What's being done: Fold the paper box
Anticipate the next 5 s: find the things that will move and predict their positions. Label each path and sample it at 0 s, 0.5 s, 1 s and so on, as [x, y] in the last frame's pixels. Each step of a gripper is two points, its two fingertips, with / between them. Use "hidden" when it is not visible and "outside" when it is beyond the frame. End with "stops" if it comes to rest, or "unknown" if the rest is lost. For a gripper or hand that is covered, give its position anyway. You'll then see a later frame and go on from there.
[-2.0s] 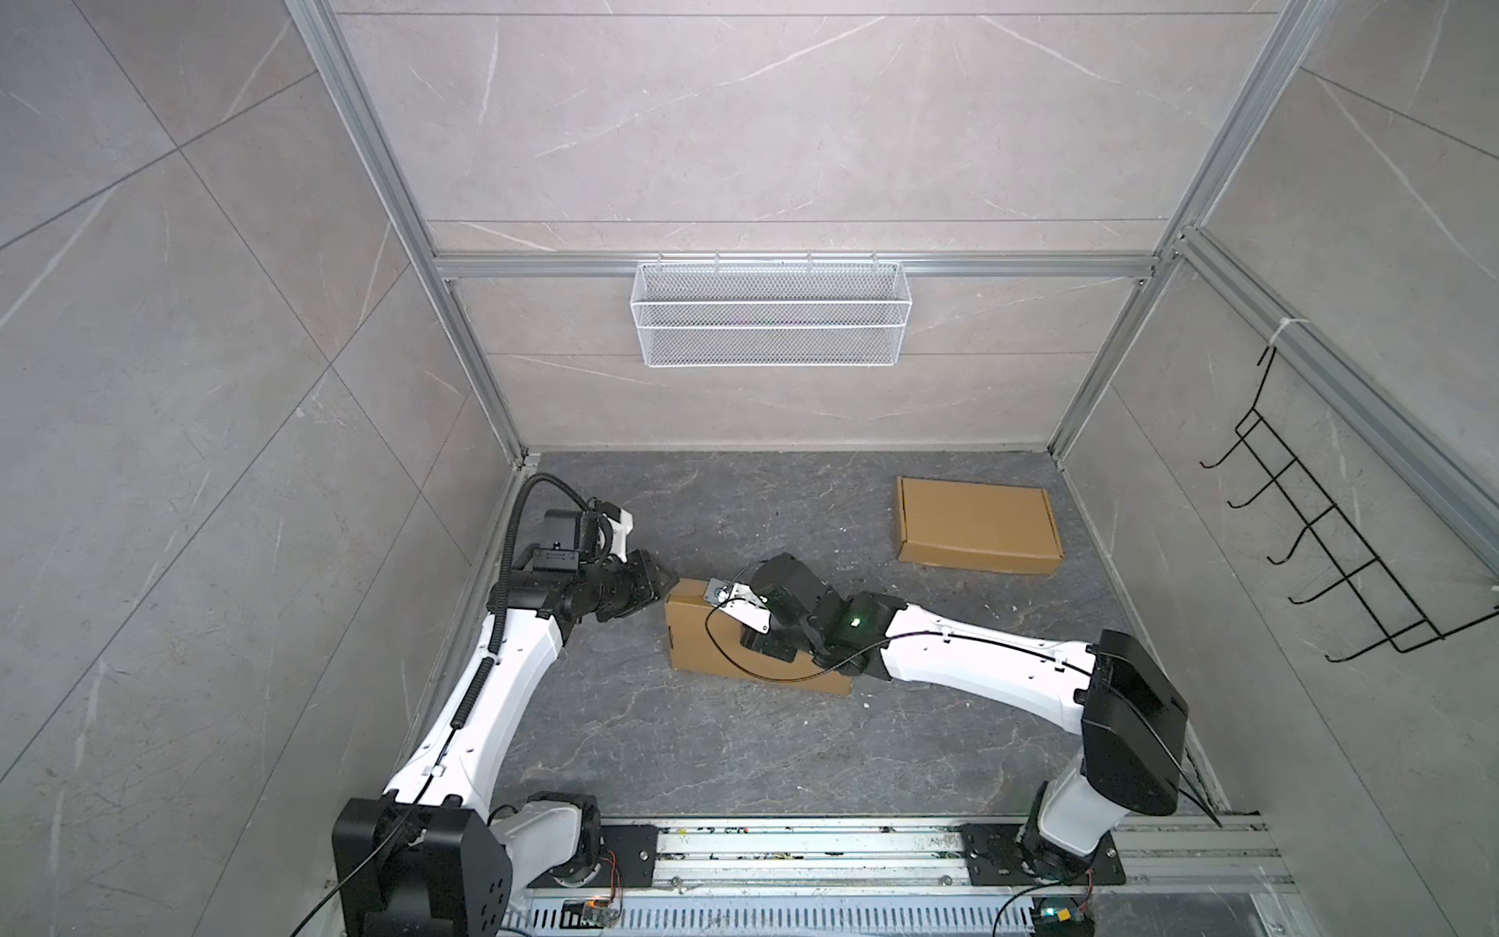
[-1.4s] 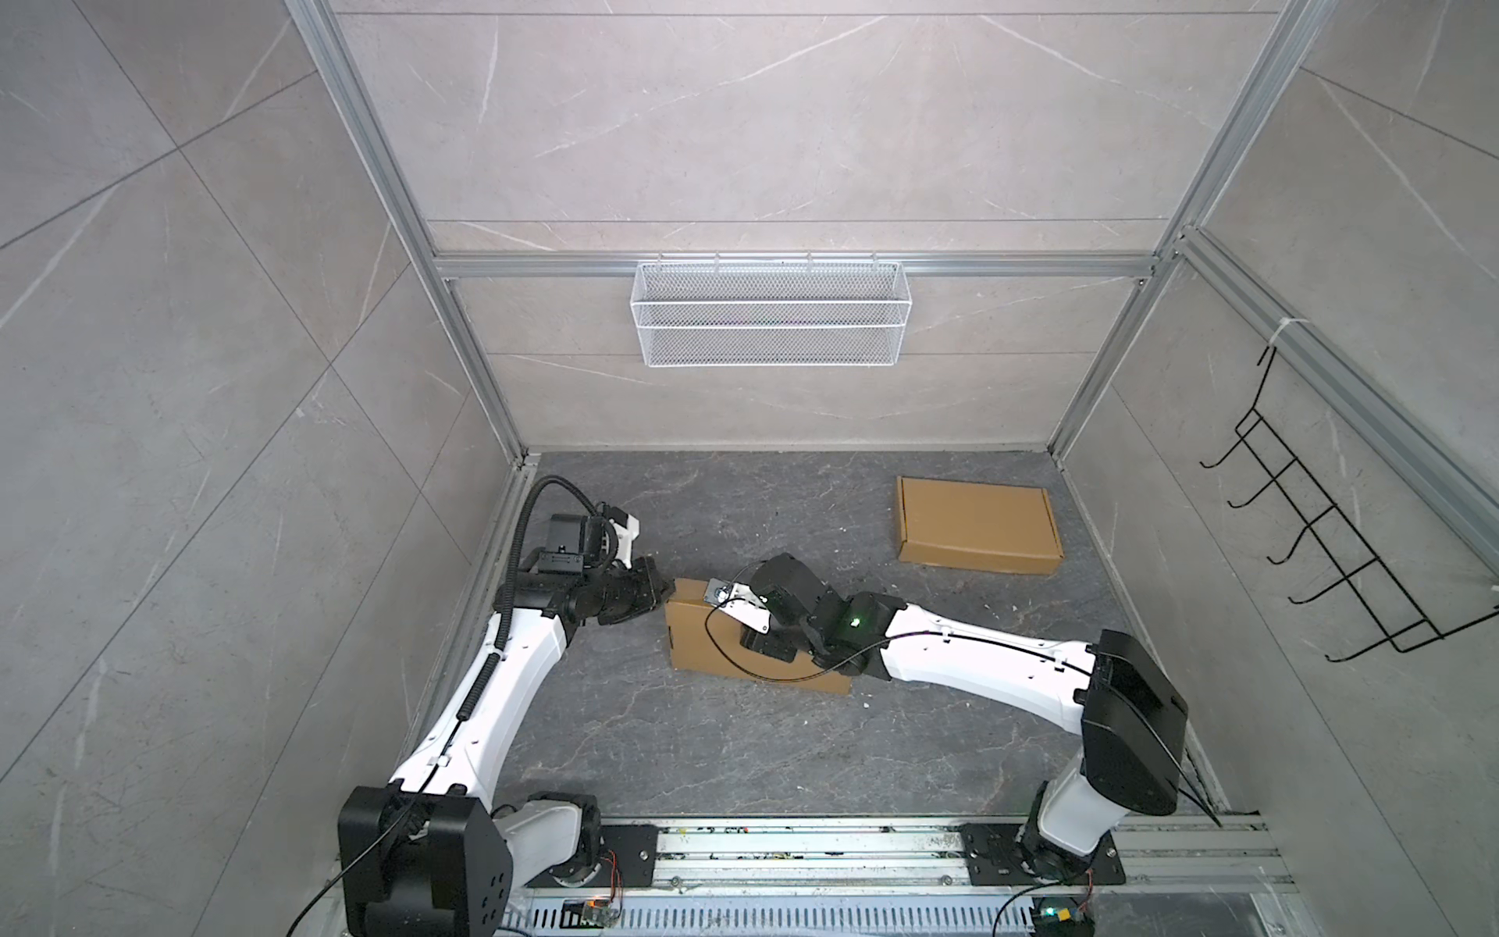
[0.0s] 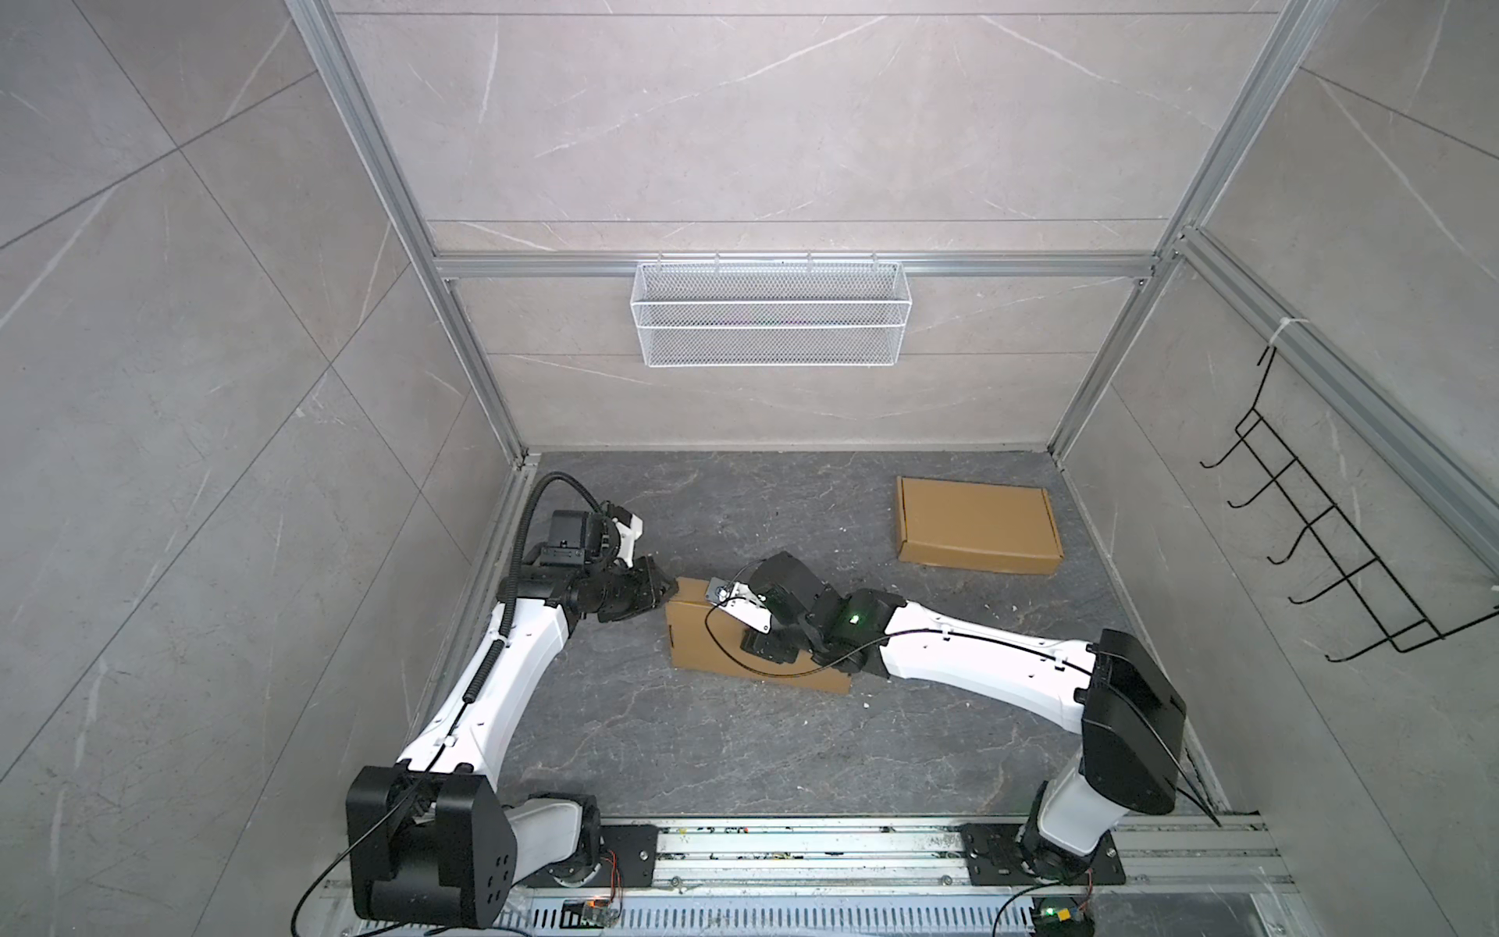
robot's right gripper: [747, 631]/[765, 585] [813, 567]/[852, 550] [867, 550]/[896, 560] [853, 555]/[874, 563] [856, 566]/[868, 570] [852, 564]/[868, 568] [846, 571]/[862, 576] stops

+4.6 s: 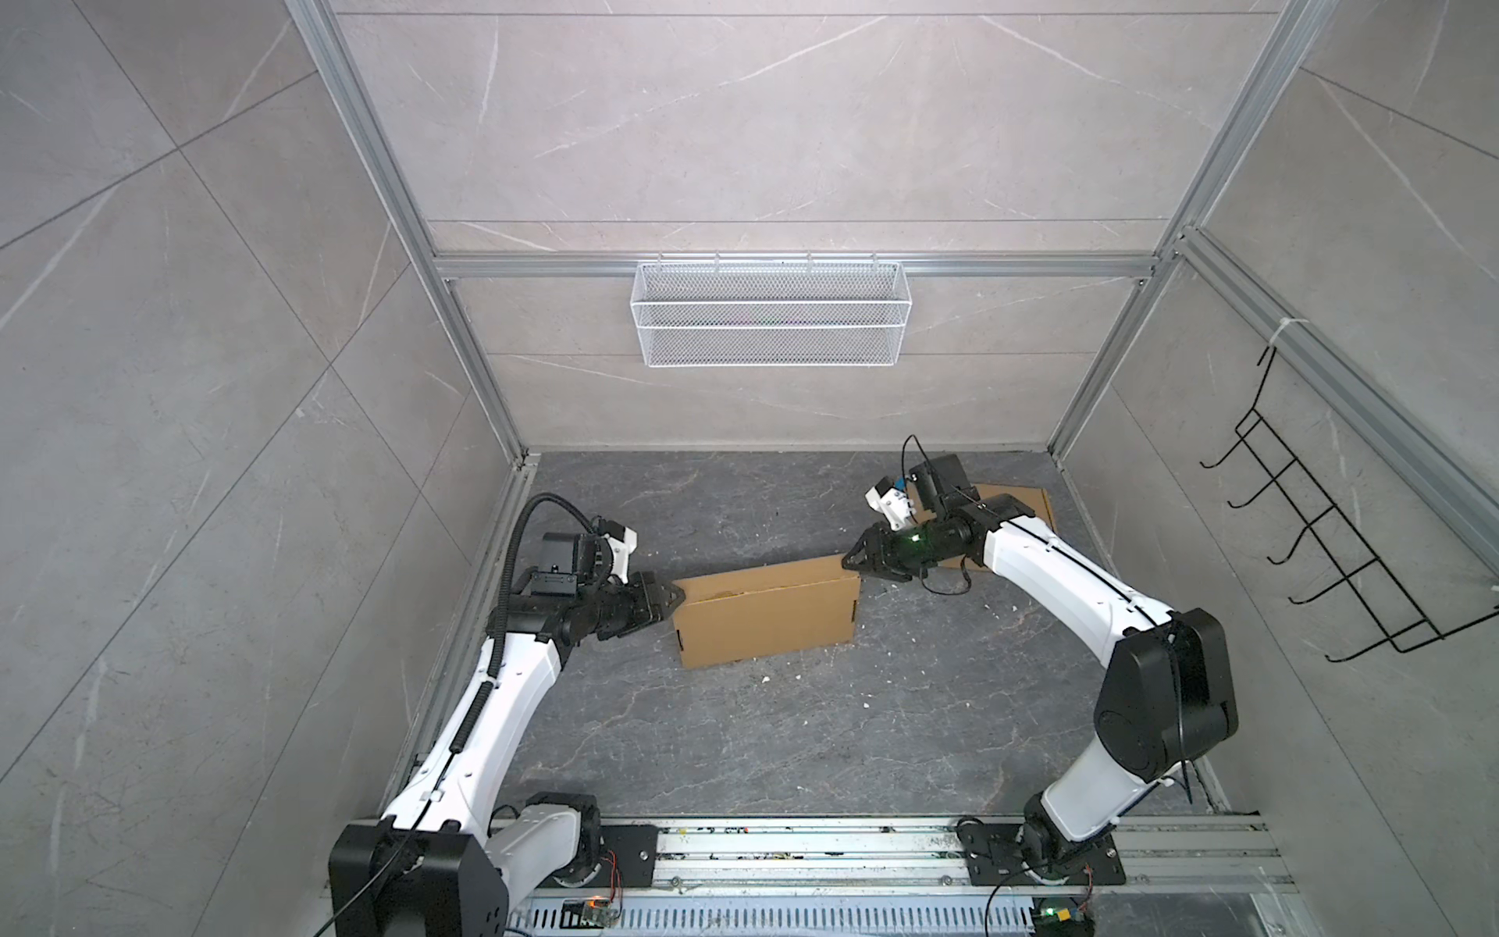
brown cardboard box: [766, 611] [764, 616] [768, 623] [774, 624] [775, 621] [771, 612] [751, 572] [749, 546] stops
robot's left gripper: [662, 605]/[684, 596] [669, 603]/[690, 594] [674, 615]/[695, 608] [677, 629]/[703, 622] [674, 647]/[705, 636] [682, 647]/[710, 635] [668, 572]/[694, 557] [672, 555]/[703, 539] [603, 571]/[659, 561] [557, 607]/[613, 596] [563, 596]/[618, 588]
robot's right gripper: [843, 566]/[858, 570] [842, 578]/[857, 582] [849, 606]/[865, 608] [855, 638]/[877, 640] [859, 656]/[889, 658] [834, 627]/[863, 633] [799, 586]/[826, 593] [804, 561]/[835, 567] [919, 531]/[981, 529] [969, 567]/[1030, 578] [950, 580]/[1007, 585]

